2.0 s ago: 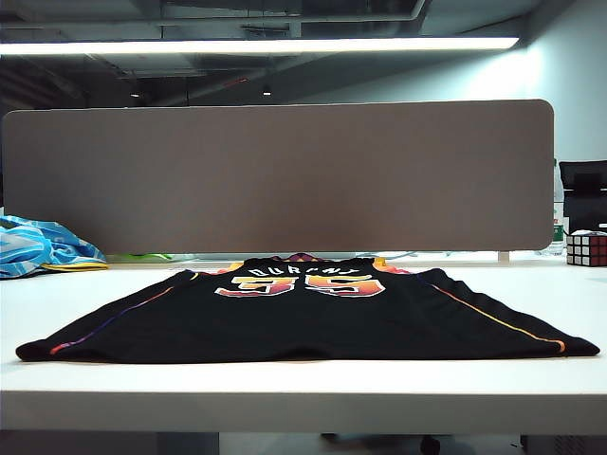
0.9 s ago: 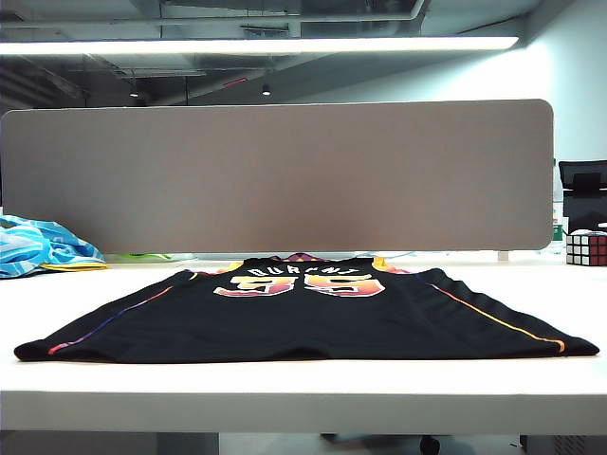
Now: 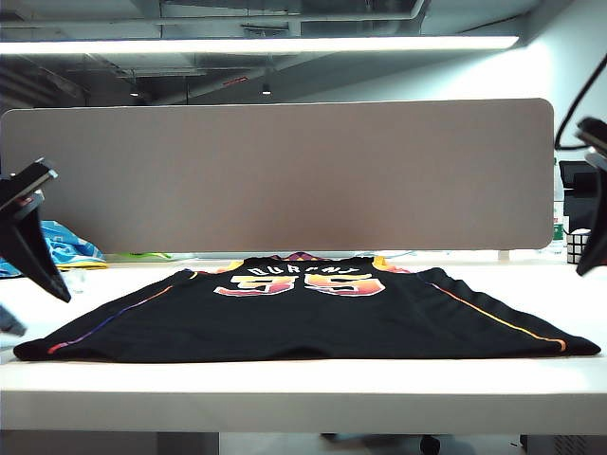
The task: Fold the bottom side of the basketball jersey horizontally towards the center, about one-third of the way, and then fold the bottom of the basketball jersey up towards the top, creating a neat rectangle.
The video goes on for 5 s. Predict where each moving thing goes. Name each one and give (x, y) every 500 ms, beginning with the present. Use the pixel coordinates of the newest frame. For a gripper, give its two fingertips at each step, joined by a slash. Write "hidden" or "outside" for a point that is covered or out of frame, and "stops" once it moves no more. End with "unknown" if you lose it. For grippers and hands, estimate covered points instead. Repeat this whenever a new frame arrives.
black basketball jersey: (305, 311) (305, 311) (305, 311) (306, 311) (305, 313) (302, 325) (295, 319) (293, 300) (292, 280) (289, 273) (288, 288)
robot's left gripper: (29, 332)/(68, 303) (9, 342)/(61, 310) (18, 350)/(69, 314) (68, 359)/(113, 319) (83, 359)/(119, 327) (44, 365)/(48, 362) outside (75, 143)/(78, 141) (138, 195)/(141, 194) (147, 210)/(149, 209) (86, 244)/(125, 233)
robot's right gripper: (581, 269)/outside (571, 312)/outside (548, 309)/(603, 344) (523, 311)/(575, 349) (517, 321)/(562, 354) (578, 354)/(582, 357) outside (524, 138)/(527, 140) (470, 178)/(473, 179) (464, 218)/(466, 219) (495, 199)/(530, 215)

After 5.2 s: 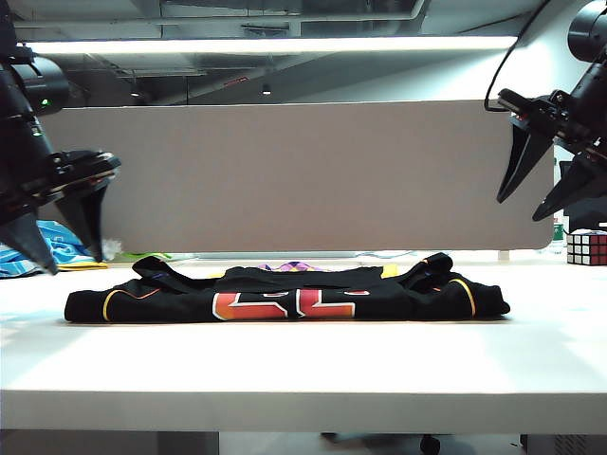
black basketball jersey: (287, 294) (287, 294) (287, 294) (287, 294) (286, 275) (290, 247) (294, 246) (286, 273) (281, 292) stops
robot's left gripper: (58, 273)/(101, 261) (65, 283)/(108, 266) (66, 318)/(109, 301) (92, 316)/(128, 296) (84, 283)/(87, 282) (55, 125)/(58, 123) (115, 173)/(118, 173) (112, 152)/(145, 147) (117, 122)/(124, 120) (43, 12)/(45, 11) outside
robot's right gripper: (501, 202)/(538, 220) (508, 260)/(548, 284) (475, 285)/(516, 315) (441, 291)/(476, 318) (479, 282)/(482, 285) (517, 126)/(521, 128) (464, 150)/(467, 152) (436, 145)/(474, 170) (472, 110)/(479, 116) outside outside

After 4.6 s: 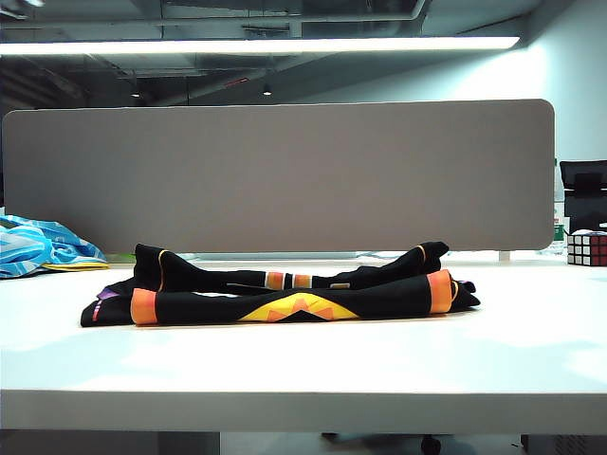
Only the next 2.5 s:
robot's left gripper: (20, 10)/(22, 8) outside outside outside outside outside

